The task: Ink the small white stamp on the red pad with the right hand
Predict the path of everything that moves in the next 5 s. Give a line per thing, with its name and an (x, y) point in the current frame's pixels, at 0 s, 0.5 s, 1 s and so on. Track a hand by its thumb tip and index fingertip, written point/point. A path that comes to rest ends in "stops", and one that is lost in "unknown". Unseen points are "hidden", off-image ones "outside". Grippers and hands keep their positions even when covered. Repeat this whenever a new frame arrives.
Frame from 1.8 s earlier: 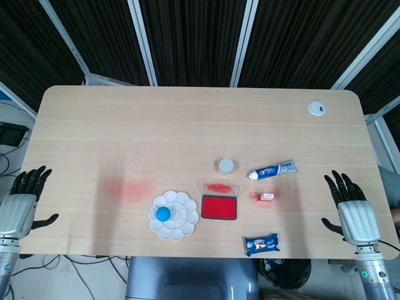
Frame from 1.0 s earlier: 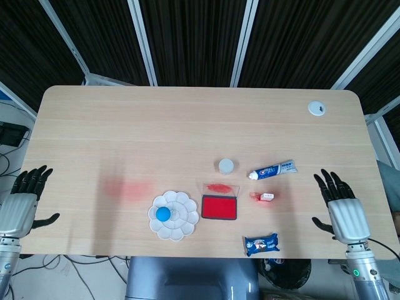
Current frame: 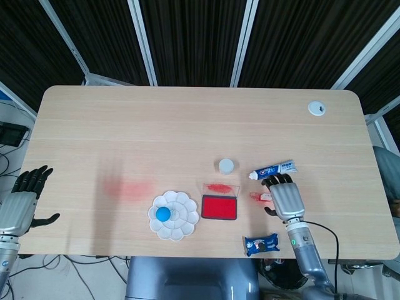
small white stamp: (267, 197) (267, 197) (267, 197) (267, 197) (267, 197) (267, 196) (261, 198) (242, 203) (223, 206) (220, 206) (219, 206)
right robot hand: (265, 208)/(262, 183) (265, 205)/(263, 187) (266, 203)/(265, 191) (266, 201)/(266, 193) (267, 200)/(266, 193) (267, 199)/(266, 192) (261, 202)/(260, 195) (243, 207)/(241, 199) (225, 209)/(222, 201) (221, 209)/(219, 201) (220, 209)/(218, 201)

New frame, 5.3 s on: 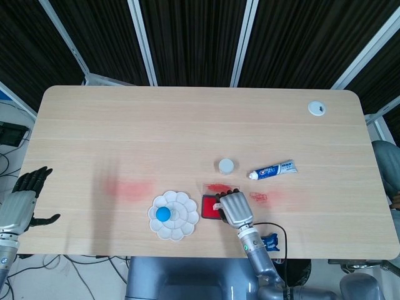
small white stamp: (219, 206) (220, 204) (220, 203) (221, 203) (222, 202) (223, 202) (224, 204) (224, 204) (236, 196) (256, 196) (261, 196)
right robot hand: (221, 209)/(218, 201) (221, 207)/(219, 199) (221, 206)/(219, 198) (221, 206)/(219, 199) (222, 205)/(220, 198) (224, 206)/(222, 198) (225, 208)/(223, 200) (225, 208)/(223, 200) (236, 199)/(235, 193) (257, 200)/(256, 193) (261, 200)/(261, 192)

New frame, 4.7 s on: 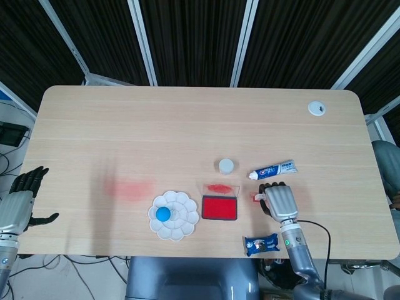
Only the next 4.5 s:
right robot hand: (262, 200)/(261, 193) (261, 199)/(261, 192) (262, 199)/(262, 193) (263, 200)/(263, 193) (264, 201)/(263, 194) (265, 202)/(264, 195) (266, 203)/(265, 195) (265, 206)/(262, 185) (263, 208)/(261, 175) (288, 208)/(284, 169)

